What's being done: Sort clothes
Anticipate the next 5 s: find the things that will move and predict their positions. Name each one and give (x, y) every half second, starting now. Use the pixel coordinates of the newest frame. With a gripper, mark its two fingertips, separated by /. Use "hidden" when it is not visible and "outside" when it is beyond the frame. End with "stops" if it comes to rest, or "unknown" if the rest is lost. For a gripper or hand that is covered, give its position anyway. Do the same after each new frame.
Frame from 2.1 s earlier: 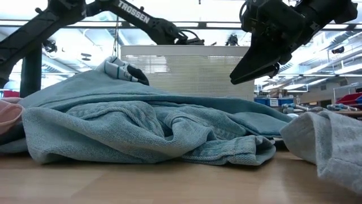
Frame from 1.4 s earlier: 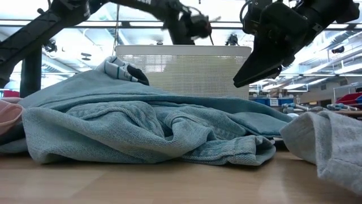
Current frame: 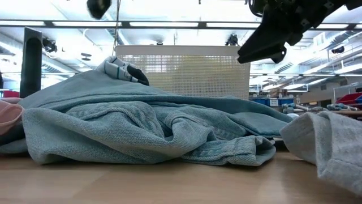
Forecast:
robot's left gripper: outside (94, 29)/(94, 29) (83, 37)/(83, 36) (32, 76)/(32, 76) outside outside outside outside outside outside outside
robot's right gripper: (237, 53)/(237, 60) (207, 44)/(208, 51) (205, 49)/(206, 55) (207, 50)/(208, 56) (211, 56)/(213, 62) (212, 57)/(213, 62) (212, 57)/(213, 62) (212, 57)/(213, 62) (213, 58)/(214, 63) (218, 62)/(219, 66) (219, 61)/(220, 65)

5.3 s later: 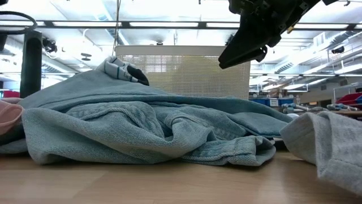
pale pink sock: hidden hidden hidden hidden hidden hidden hidden (5, 74) (44, 56) (110, 26) (149, 24)
robot's left gripper: outside outside outside outside outside outside outside outside outside (105, 8)/(105, 8) outside

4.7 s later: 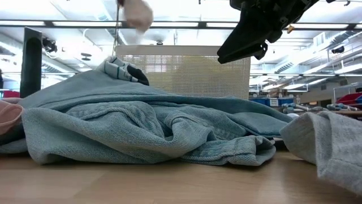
pale pink sock: (137, 14) (157, 31) (165, 64) hidden hidden hidden hidden hidden hidden hidden hidden
striped grey sock: (123, 71) (123, 71) (123, 71) (123, 71) (123, 71) (123, 71) (122, 75) (119, 60) (132, 22) (148, 13) (153, 53)
robot's left gripper: outside (154, 2)/(154, 2) (157, 47)/(157, 47) (154, 54)/(157, 52) (145, 30)/(148, 25) (121, 26)/(121, 17) (121, 62)/(123, 56) (121, 73)/(121, 73) (145, 1)/(145, 1) outside (149, 37)/(153, 36)
robot's right gripper: (217, 54)/(218, 60) (222, 64)/(223, 69) (221, 62)/(222, 68) stops

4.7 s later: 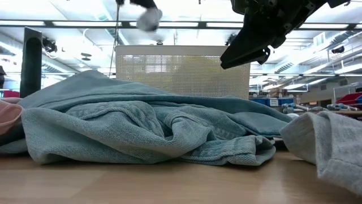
striped grey sock: (149, 19) (156, 75) (156, 75) (156, 75) (156, 75) (156, 75) (156, 75) (156, 75) (156, 75) hidden hidden
grey and black sock: hidden hidden hidden hidden hidden hidden hidden hidden (154, 36) (156, 54) hidden
robot's left gripper: (155, 9)/(156, 9) (150, 39)/(154, 37) (124, 24)/(127, 20) (105, 78)/(108, 74) (90, 113)/(94, 110) (84, 129)/(86, 128) (111, 93)/(111, 93) (140, 12)/(140, 12) (158, 20)/(158, 20) (159, 41)/(163, 38) (153, 15)/(156, 11)
robot's right gripper: (220, 59)/(221, 65) (221, 61)/(222, 66) (223, 63)/(223, 68) (223, 63)/(223, 68) (222, 63)/(223, 68) (222, 63)/(223, 68) (221, 63)/(223, 68) (221, 62)/(222, 68) (221, 62)/(222, 68) (228, 75)/(229, 79) (229, 74)/(229, 79)

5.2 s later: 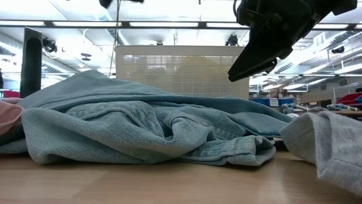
pink garment: (8, 114) (8, 114) (8, 115) (8, 115) (8, 115) (8, 112) (16, 94) (26, 83) (24, 102) stops
robot's left gripper: (144, 2)/outside (111, 17)/(110, 9) (35, 72)/(31, 65) (5, 108)/outside (14, 80)/(14, 80) (16, 69)/(16, 69) (34, 46)/(34, 46) outside outside outside (76, 78)/(79, 77)
robot's right gripper: (228, 73)/(228, 78) (220, 57)/(221, 64) (221, 57)/(221, 64) (222, 56)/(222, 63) (222, 55)/(222, 63) (222, 55)/(222, 63) (222, 56)/(223, 63) (222, 56)/(222, 63) (222, 56)/(222, 63) (225, 60)/(225, 67) (225, 60)/(225, 67)

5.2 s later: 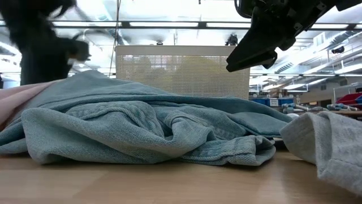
pink garment: (24, 102) (27, 102) (100, 52) (145, 22) (156, 40) (161, 67) (170, 71) stops
robot's left gripper: (66, 108)/(69, 106) (55, 125)/(55, 125) (105, 6)/(105, 6) outside (162, 28)/(162, 28) (179, 90)/(181, 89) (182, 94)/(186, 93) (175, 46)/(178, 43) (156, 12)/(157, 7) (116, 41)/(114, 35) (100, 78)/(98, 72)
robot's right gripper: (226, 61)/(226, 68) (226, 62)/(226, 68) (225, 61)/(226, 68) (226, 61)/(226, 68) (228, 65)/(228, 71) (230, 69)/(230, 74) (232, 71)/(232, 76) (232, 72)/(232, 77) (231, 71)/(232, 76) (235, 75)/(236, 80) (258, 67)/(257, 75)

